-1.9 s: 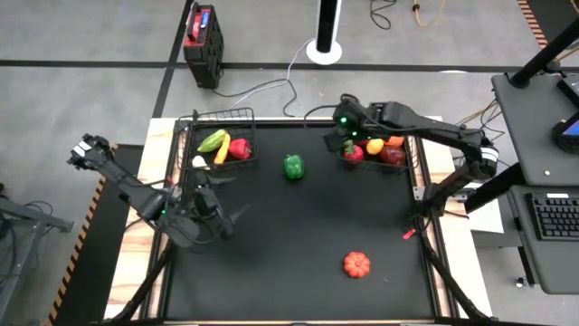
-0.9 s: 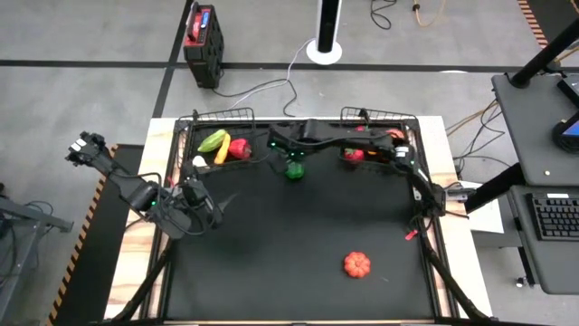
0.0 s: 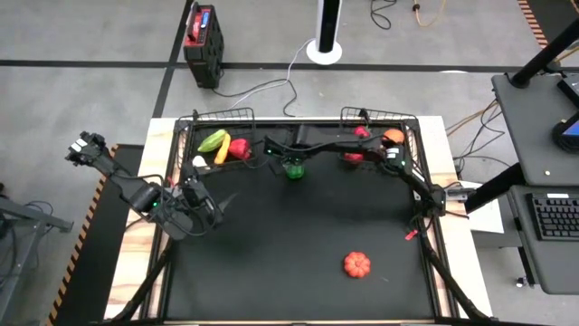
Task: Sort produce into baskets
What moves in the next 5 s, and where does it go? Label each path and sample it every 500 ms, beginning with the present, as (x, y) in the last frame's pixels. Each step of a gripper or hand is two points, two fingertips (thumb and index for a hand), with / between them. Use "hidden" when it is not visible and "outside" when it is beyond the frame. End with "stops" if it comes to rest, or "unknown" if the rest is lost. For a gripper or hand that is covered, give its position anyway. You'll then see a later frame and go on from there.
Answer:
green bell pepper: (294, 167) (295, 167) (295, 169) (289, 179) (280, 196) (277, 212) (274, 222) (272, 225) (272, 221) (269, 214) (265, 208)
left gripper: (216, 169)/(238, 193) (216, 169)/(238, 193) (220, 173)/(238, 198) (234, 186)/(242, 214) (244, 196)/(248, 225) (250, 202)/(252, 232) (262, 207)/(262, 239) (275, 211)/(275, 242) (271, 209)/(273, 238) (268, 203)/(272, 230) (264, 196)/(269, 222)
right gripper: (297, 158)/(283, 177) (298, 159)/(285, 179) (297, 161)/(285, 181) (289, 169)/(281, 191) (282, 185)/(278, 209) (280, 199)/(280, 226) (278, 207)/(279, 236) (277, 210)/(279, 241) (275, 207)/(276, 236) (273, 200)/(272, 229) (277, 193)/(274, 224)

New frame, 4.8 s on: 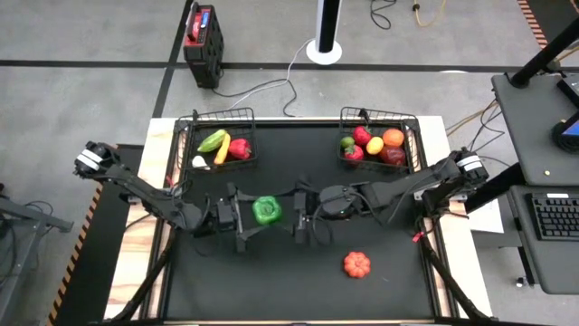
green bell pepper: (267, 210) (262, 203) (230, 146) (220, 141) (215, 147) hidden hidden (213, 152) stops
left gripper: (266, 198)/(271, 225) (260, 192)/(265, 217) (220, 139)/(239, 157) (212, 138)/(229, 152) (209, 145)/(227, 157) (215, 144)/(229, 162) (220, 143)/(232, 166) (240, 167)/(252, 190) (256, 177)/(267, 201) (277, 197)/(282, 223) (300, 225)/(299, 251)
right gripper: (273, 195)/(271, 225) (283, 191)/(280, 222) (288, 183)/(282, 214) (288, 183)/(282, 214) (289, 185)/(284, 216) (292, 192)/(290, 222) (294, 199)/(295, 227) (314, 232)/(331, 253) (337, 260)/(356, 275) (350, 252)/(361, 275) (352, 251)/(361, 276)

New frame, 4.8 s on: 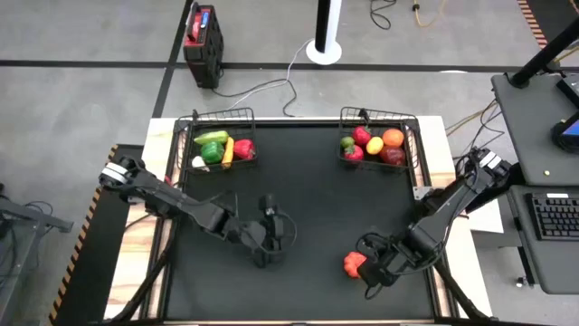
left gripper: (289, 211)/(290, 238) (317, 245)/(313, 270) (342, 266)/(335, 287) (350, 261)/(344, 285) (353, 259)/(349, 287) (349, 255)/(346, 284) (345, 253)/(343, 281) (347, 253)/(345, 280) (348, 254)/(346, 280) (348, 250)/(346, 274) (348, 250)/(346, 273)
right gripper: (352, 251)/(362, 276) (353, 252)/(360, 276) (354, 253)/(360, 276) (354, 254)/(359, 276) (356, 257)/(356, 274) (353, 253)/(353, 271) (350, 250)/(350, 273) (352, 249)/(349, 273) (352, 248)/(347, 273) stops

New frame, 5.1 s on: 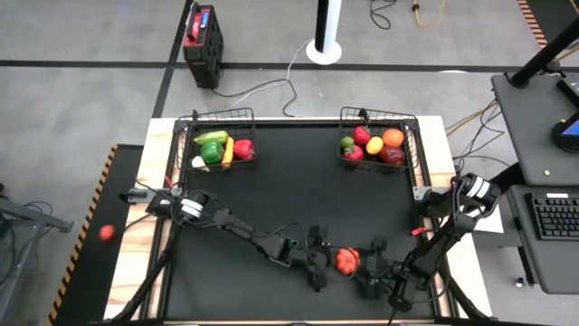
small orange pumpkin: (346, 261) (345, 260) (337, 259) (317, 259) (311, 259) (306, 260) (304, 256) (302, 255) (299, 250) (285, 229) (246, 177)
small red ball: (107, 233) hidden hidden hidden hidden (219, 113) stops
left gripper: (347, 250)/(346, 273) (344, 251)/(342, 273) (312, 257)/(307, 277) (280, 258)/(279, 263) (280, 249)/(280, 263) (280, 240)/(281, 263) (297, 243)/(293, 268) (301, 244)/(299, 265) (298, 240)/(297, 259) (281, 219)/(283, 238) (242, 168)/(248, 186)
right gripper: (349, 250)/(343, 273) (348, 249)/(342, 272) (343, 250)/(335, 270) (323, 249)/(315, 271) (318, 248)/(310, 272) (313, 247)/(305, 273) (310, 243)/(303, 268) (309, 242)/(302, 268) (312, 240)/(303, 267) (317, 234)/(305, 262) (319, 229)/(307, 257)
human hand: outside outside outside outside outside outside outside (78, 262)/(88, 264) (121, 160)/(129, 164) (172, 106)/(179, 111) (206, 110)/(214, 114)

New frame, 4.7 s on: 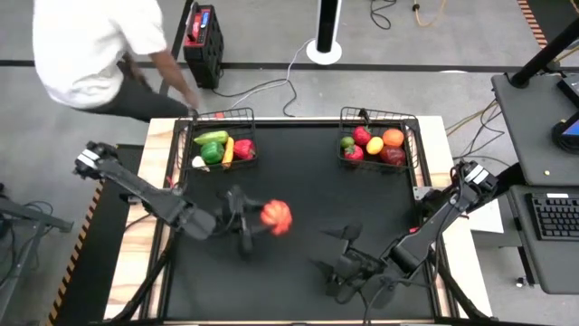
small orange pumpkin: (276, 217) (226, 149) (228, 143) (231, 136) stops
small red ball: (220, 116) (220, 116) (193, 61) (166, 5) hidden hidden hidden hidden hidden hidden hidden
left gripper: (271, 206)/(274, 226) (223, 143)/(231, 159) (225, 138)/(235, 151) (227, 133)/(239, 142) (237, 160)/(249, 182) (256, 180)/(263, 208) (248, 168)/(254, 191) (219, 151)/(225, 173) (209, 158)/(219, 175) (212, 166)/(227, 181) (214, 166)/(230, 183)
right gripper: (319, 231)/(307, 259) (319, 228)/(307, 255) (318, 225)/(306, 253) (318, 223)/(306, 250) (316, 223)/(303, 251) (298, 218)/(295, 248) (299, 199)/(307, 230) (328, 182)/(335, 210) (355, 176)/(358, 202) (373, 174)/(375, 197) (384, 175)/(385, 196)
human hand: (192, 105)/(199, 110) (215, 114)/(223, 117) (188, 60)/(198, 63) (160, 6)/(172, 9) (52, 29)/(60, 34) outside outside outside outside outside outside

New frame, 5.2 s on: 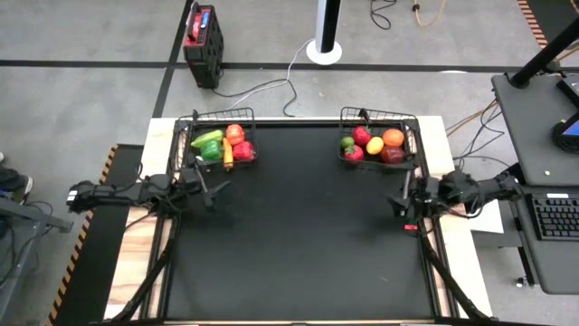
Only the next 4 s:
right gripper: (387, 177)/(387, 197) (380, 177)/(380, 199) (373, 177)/(373, 201) stops

